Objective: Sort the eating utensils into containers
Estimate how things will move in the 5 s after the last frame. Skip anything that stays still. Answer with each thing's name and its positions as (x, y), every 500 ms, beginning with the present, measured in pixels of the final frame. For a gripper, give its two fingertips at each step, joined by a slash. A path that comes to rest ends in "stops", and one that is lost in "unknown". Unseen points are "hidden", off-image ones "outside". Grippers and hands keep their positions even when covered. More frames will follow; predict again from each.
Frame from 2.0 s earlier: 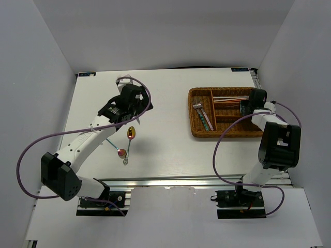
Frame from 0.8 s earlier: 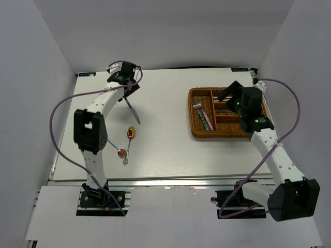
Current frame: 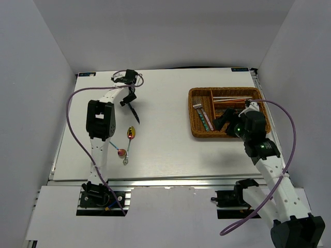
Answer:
green-handled knife: (132, 111) (133, 110) (163, 114) (174, 113) (184, 111) (206, 108) (230, 110) (236, 111) stops
robot's left gripper: (122, 105)/(129, 101) (128, 104)/(128, 104) (162, 101)/(162, 101) (177, 102)/(177, 102) (176, 102)/(179, 101) (133, 90)/(150, 82) (117, 119)/(135, 114) (115, 123)/(133, 120) (112, 124)/(130, 119) (86, 123)/(104, 113) (72, 134)/(87, 119)
robot's right gripper: (214, 121)/(227, 126) (208, 123)/(220, 125) (189, 125)/(198, 124) (175, 120)/(181, 121) (175, 118)/(175, 118) (208, 110)/(208, 110) (232, 106)/(232, 106) (234, 105)/(234, 105) (232, 99)/(232, 106) (164, 99)/(178, 103) (126, 138)/(140, 135)

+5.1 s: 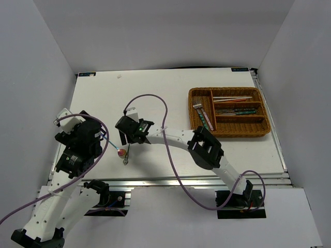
gold spoon with ornate handle: (129, 145) (130, 145) (139, 144) (150, 140) (148, 140) (159, 142) (191, 121) (238, 116) (239, 119) (238, 126) (238, 126)
robot's left gripper: (72, 133)/(87, 119) (72, 133)/(88, 119) (72, 132)/(87, 118) (72, 133)/(87, 119) (72, 133)/(88, 119) (71, 133)/(87, 119) (71, 133)/(87, 119) (74, 132)/(90, 119) (76, 131)/(93, 118) (88, 131)/(104, 120) (107, 140)/(116, 130)
robot's right gripper: (126, 139)/(140, 136) (126, 143)/(137, 140) (140, 142)/(143, 141) (150, 141)/(151, 140) (146, 138)/(146, 138) (156, 144)/(156, 144) (195, 112)/(195, 112) (244, 113)/(244, 113) (244, 115)/(245, 117) (240, 99)/(246, 112) (215, 104)/(229, 110)

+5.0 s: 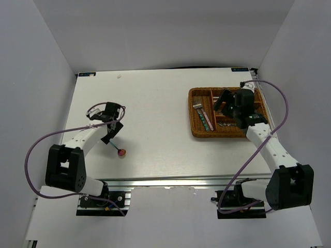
iridescent round spoon: (113, 145) (113, 145) (114, 144) (119, 142) (128, 143) (150, 138) (159, 138) (183, 129) (227, 117) (239, 124) (237, 125)
robot's left gripper: (107, 140)/(116, 130) (110, 147)/(118, 138) (114, 147)/(115, 145) (118, 145)/(118, 145) (128, 145)/(128, 145) (154, 140)/(154, 140) (160, 142)/(160, 142) (146, 128)/(161, 125) (116, 129)/(134, 126) (117, 131)/(135, 129) (115, 131)/(133, 128)
robot's right gripper: (215, 104)/(229, 110) (210, 112)/(224, 116) (209, 110)/(222, 115) (197, 110)/(207, 112) (174, 123)/(182, 126) (159, 127)/(167, 131) (159, 131)/(159, 131) (177, 123)/(177, 123) (243, 112)/(243, 112) (246, 113)/(248, 119) (255, 106)/(261, 120)

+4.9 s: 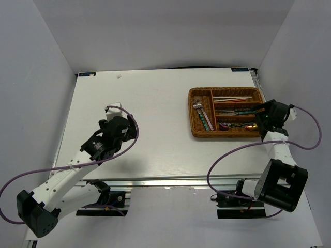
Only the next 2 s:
robot's left gripper: (115, 131)/(133, 128) (102, 119)/(121, 112) (78, 113)/(98, 102) (72, 130)/(91, 119) (77, 132)/(96, 122)
robot's right gripper: (254, 107)/(259, 121) (233, 94)/(248, 101) (237, 105)/(258, 105) (233, 119)/(252, 117) (231, 121)/(249, 120)

